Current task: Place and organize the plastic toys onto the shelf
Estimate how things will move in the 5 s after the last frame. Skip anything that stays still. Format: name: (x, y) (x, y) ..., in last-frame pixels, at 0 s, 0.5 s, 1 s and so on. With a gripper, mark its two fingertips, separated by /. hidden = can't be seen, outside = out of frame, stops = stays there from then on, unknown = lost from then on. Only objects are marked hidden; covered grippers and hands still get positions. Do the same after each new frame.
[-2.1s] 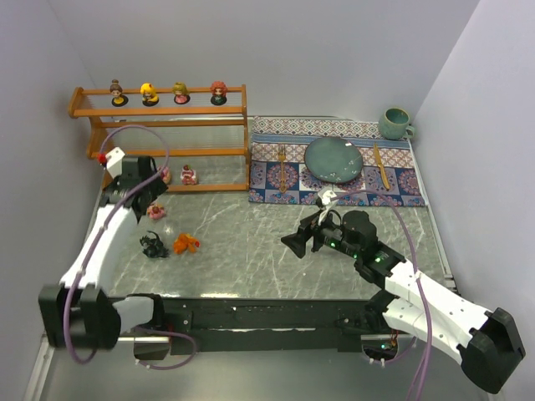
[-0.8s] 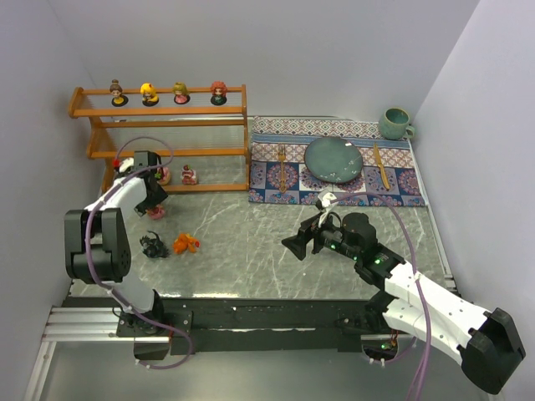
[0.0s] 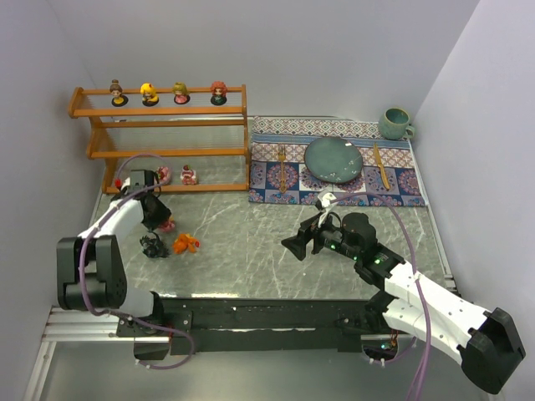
pink toy with yellow flower: (166, 223) (183, 215) (197, 209) (197, 211) (198, 211) (201, 210) (206, 204) (214, 186) (220, 174) (227, 172) (233, 172)
robot's left gripper: (159, 225)/(166, 219) (194, 201)/(194, 201) (185, 201)/(203, 195) (183, 202)/(198, 200) (188, 209)/(198, 204) (189, 212)/(195, 209) (197, 208)/(201, 204) (207, 188)/(209, 184) (214, 181)/(215, 176) (221, 180)/(222, 176) (229, 177)/(229, 173)
robot's right gripper: (282, 240)/(300, 224) (279, 240)/(295, 224) (275, 238)/(290, 223) (277, 238)/(294, 223) (280, 240)/(297, 226) (280, 240)/(297, 226) (281, 241)/(298, 226) (286, 245)/(302, 229) (286, 250)/(302, 234) stops

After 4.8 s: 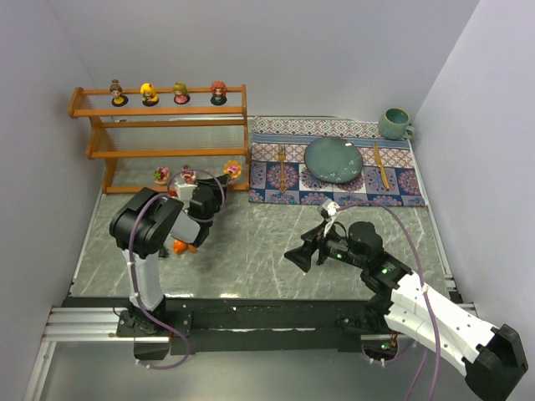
pink toy with yellow flower: (232, 171) (236, 173) (237, 172) (239, 178) (247, 188) (252, 193) (255, 195) (251, 194) (251, 200) (253, 208) hidden
robot's left gripper: (227, 179)/(228, 175) (232, 181)/(232, 177) (233, 181)/(233, 177) (232, 185)/(233, 181) (241, 196)/(242, 192) (248, 205)/(249, 201) (249, 205)/(250, 201) (246, 205)/(247, 202) (239, 209)/(251, 197) (237, 196)/(263, 193) (244, 204)/(264, 202)
robot's right gripper: (285, 253)/(300, 236) (285, 253)/(300, 237) (285, 254)/(300, 237) (281, 247)/(297, 232) (265, 205)/(283, 195) (253, 199)/(268, 190) (251, 203)/(261, 198) (256, 201)/(256, 201) (257, 205)/(257, 205) (259, 210)/(259, 210) (258, 212)/(258, 212)

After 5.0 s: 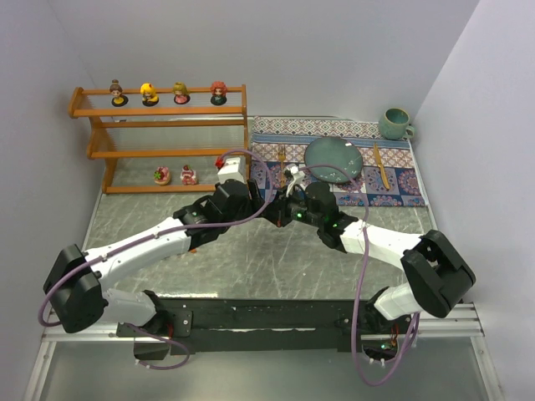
robot's left gripper: (245, 204)/(263, 202) (244, 205)/(264, 203) (242, 205)/(260, 202) (242, 204)/(259, 203) (240, 205)/(256, 204) (235, 205)/(256, 207) (241, 207)/(254, 208) (239, 207)/(253, 207) (224, 200)/(239, 200) (221, 180)/(236, 180) (225, 173)/(238, 172)
robot's right gripper: (258, 212)/(258, 212) (258, 213)/(258, 213) (256, 212)/(256, 212) (255, 213)/(255, 213) (253, 214)/(253, 214) (252, 217)/(252, 217) (252, 219)/(252, 219) (252, 219)/(253, 218) (248, 221)/(261, 211) (265, 227)/(283, 215) (277, 232)/(297, 219)

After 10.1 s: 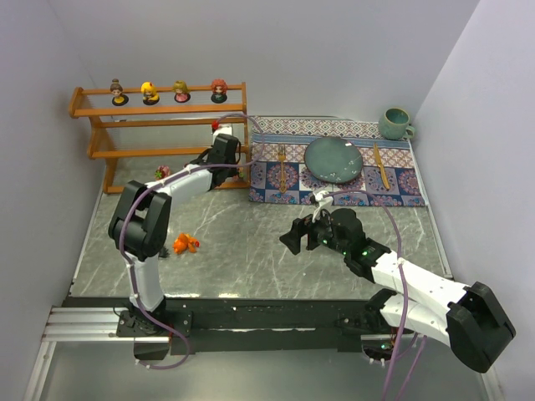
orange dragon toy: (186, 244) (186, 244) (186, 244) (186, 244) (186, 244) (195, 243) (198, 242) (198, 241) (198, 240) (212, 236) (233, 230)
robot's left gripper: (226, 168)/(231, 168) (220, 167)/(231, 165) (204, 187)/(224, 179) (172, 230)/(196, 215) (169, 244)/(192, 229) (185, 239)/(196, 233) (212, 233)/(213, 233) (187, 223)/(201, 214) (170, 215)/(195, 201) (172, 214)/(199, 203) (179, 210)/(205, 206)
robot's right gripper: (281, 237)/(300, 225) (281, 237)/(300, 225) (282, 237)/(301, 225) (281, 237)/(300, 225) (274, 248)/(291, 235) (263, 259)/(280, 245) (252, 261)/(267, 247) (226, 254)/(239, 241) (202, 244)/(212, 234) (205, 242)/(207, 240) (225, 229)/(227, 228)

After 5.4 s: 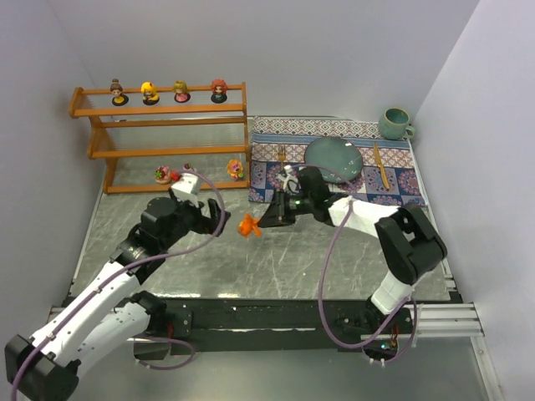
orange dragon toy: (249, 226) (277, 209) (284, 208) (287, 206) (285, 204) (270, 196) (207, 173) (160, 158) (142, 151) (138, 144) hidden
robot's left gripper: (204, 204)/(229, 213) (239, 201)/(258, 223) (267, 195)/(281, 222) (279, 198)/(288, 222) (284, 200)/(290, 217) (264, 191)/(276, 202) (192, 175)/(209, 173) (139, 160)/(155, 153) (130, 161)/(145, 154) (128, 148)/(143, 141) (131, 147)/(145, 141)
robot's right gripper: (257, 224)/(259, 225) (287, 211)/(288, 213) (294, 210)/(295, 212) (297, 208)/(297, 210) (297, 209)/(298, 211) (298, 202)/(305, 212) (306, 205)/(321, 211) (304, 213)/(322, 213) stops

